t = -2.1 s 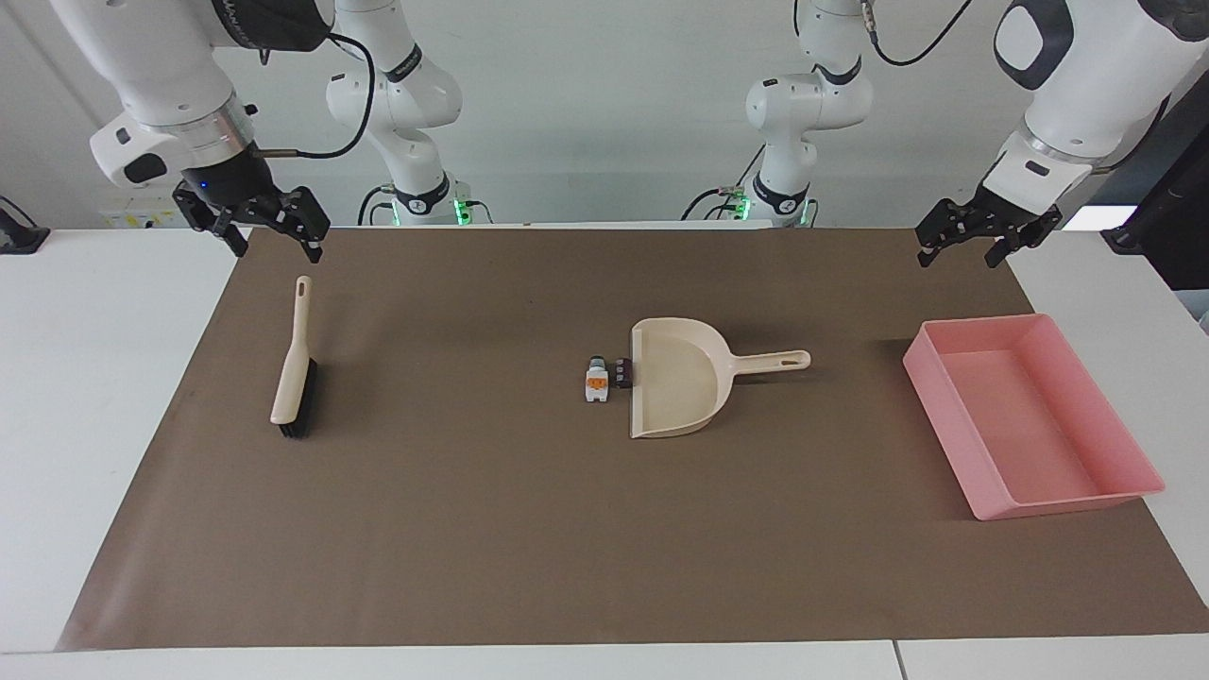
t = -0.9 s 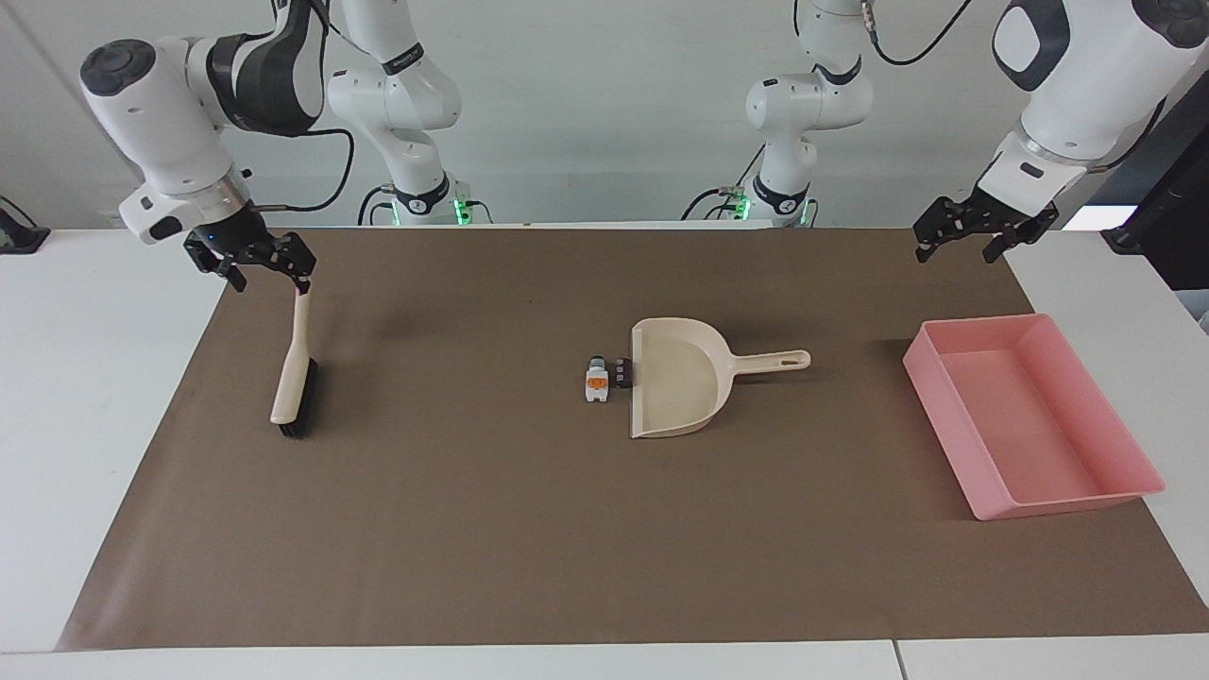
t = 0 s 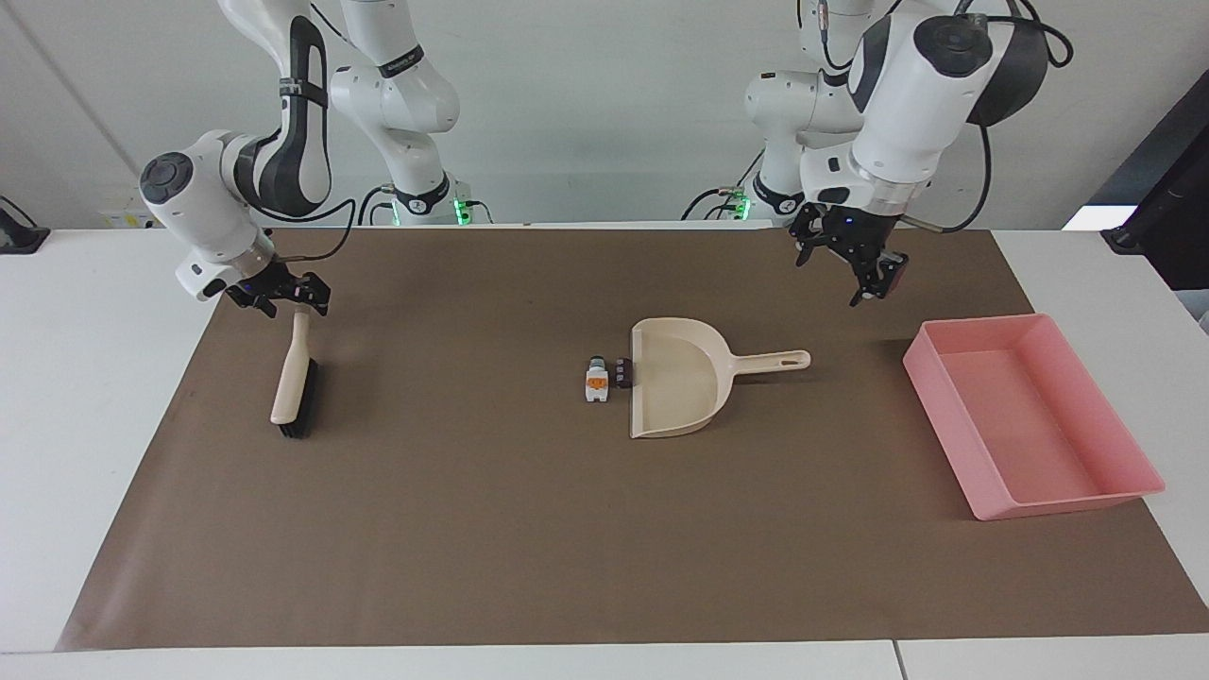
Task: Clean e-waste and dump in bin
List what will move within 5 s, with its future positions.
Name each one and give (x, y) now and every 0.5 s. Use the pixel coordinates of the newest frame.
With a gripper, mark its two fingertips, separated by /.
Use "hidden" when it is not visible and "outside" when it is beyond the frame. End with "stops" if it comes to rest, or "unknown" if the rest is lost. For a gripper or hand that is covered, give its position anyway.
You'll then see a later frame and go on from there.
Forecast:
beige hand brush: (295, 368) (295, 368) (295, 368) (304, 368) (389, 340) (494, 326) (547, 337) (578, 347) (629, 340) (630, 325) (549, 293)
small white item with orange and green markings: (597, 382) (597, 382) (597, 382) (597, 382) (597, 382) (597, 382) (597, 382) (613, 376) (654, 365) (681, 361) (674, 362)
small black electronic part: (623, 372) (623, 372) (623, 372) (623, 372) (620, 378) (620, 380) (619, 379) (633, 376) (672, 368) (699, 359) (694, 361)
robot's left gripper: (809, 263)/(860, 299) (771, 310)/(798, 354) (737, 337)/(755, 378) (742, 348)/(756, 383) (744, 359)/(750, 374) (750, 355)/(755, 370) (742, 349)/(746, 364) (738, 350)/(743, 365) (738, 350)/(743, 365) (737, 354)/(740, 369) (727, 358)/(730, 373)
robot's right gripper: (273, 314)/(321, 312) (282, 316)/(319, 312) (290, 317)/(316, 315) (305, 316)/(319, 315) (365, 287)/(380, 287) (488, 261)/(502, 260) (520, 298)/(533, 296) (539, 299)/(552, 297) (618, 294)/(631, 291) (630, 275)/(642, 271) (546, 239)/(561, 237)

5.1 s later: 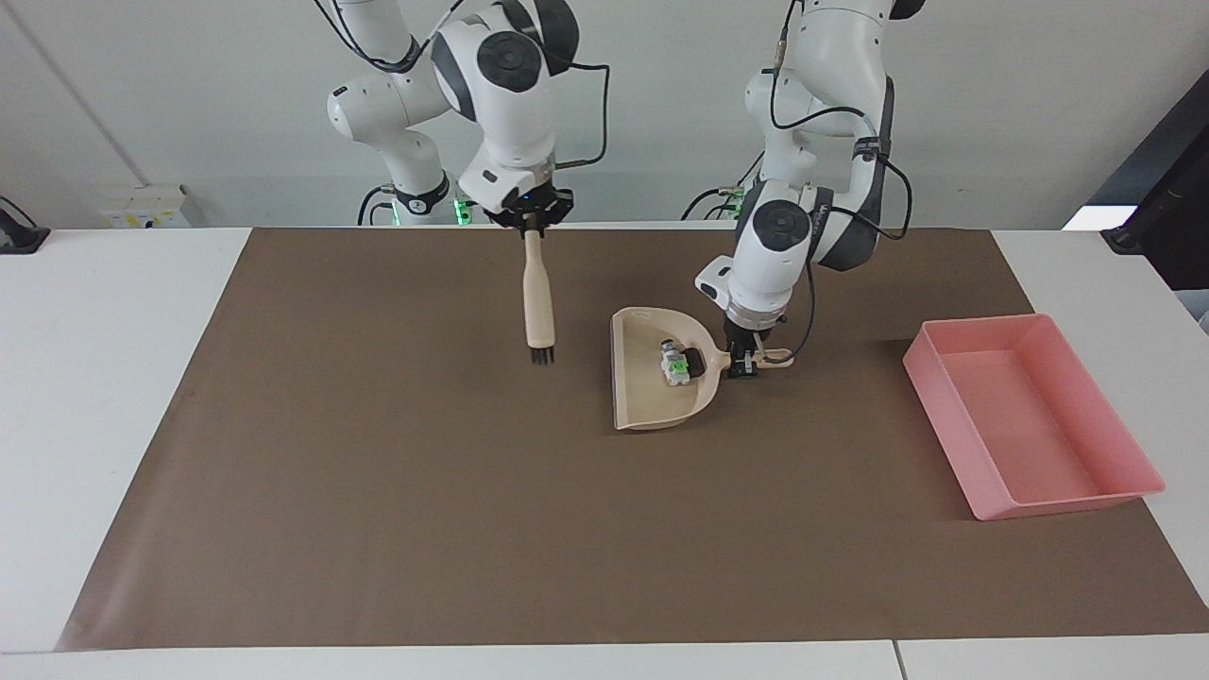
beige hand brush: (538, 289) (358, 323) (287, 363) (311, 372) stops
beige dustpan: (673, 366) (735, 368) (847, 363) (988, 370) (1057, 376) (1100, 388) (1117, 384) (1125, 378) (1101, 378) (991, 379) (849, 380)
small white item with orange and green markings: (673, 363) (733, 366) (839, 359) (978, 363) (1049, 367) (1084, 379) (992, 417) hidden hidden hidden hidden
small black electronic part: (693, 361) (752, 365) (856, 355) (994, 357) (1068, 355) (1106, 368) (1030, 406) hidden hidden hidden hidden
robot's left gripper: (731, 360)/(734, 376) (782, 367)/(787, 384) (901, 352)/(910, 370) (1040, 346)/(1056, 363) (1121, 336)/(1138, 352) (1187, 335)/(1205, 352) (1206, 329)/outside outside (1199, 324)/outside (1077, 347)/(1089, 365) (921, 359)/(926, 377)
robot's right gripper: (524, 235)/(539, 234) (343, 258)/(359, 259) (297, 304)/(311, 304) (318, 314)/(331, 314) (323, 319)/(337, 318) (314, 318)/(342, 316) (254, 309)/(314, 303) (224, 268)/(290, 275) (213, 265)/(279, 274) (228, 255)/(291, 266) (239, 252)/(303, 262)

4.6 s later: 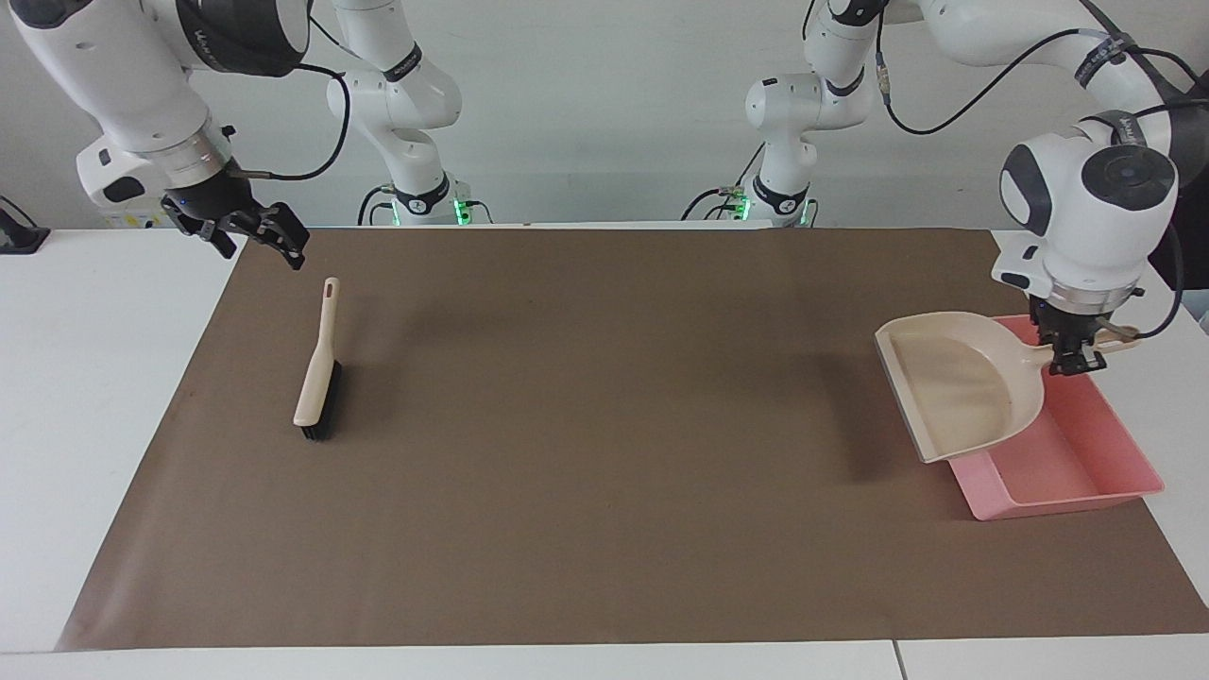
beige dustpan: (971, 380) (827, 380) (785, 391) (746, 400) stops
robot's left gripper: (1050, 350)/(1061, 368) (895, 362)/(901, 380) (828, 379)/(833, 395) (810, 387)/(814, 402) (806, 381)/(814, 409) (818, 341)/(840, 386) (878, 326)/(915, 369) (895, 316)/(947, 347) (898, 286)/(962, 292) (916, 260)/(978, 258) (915, 238)/(976, 234)

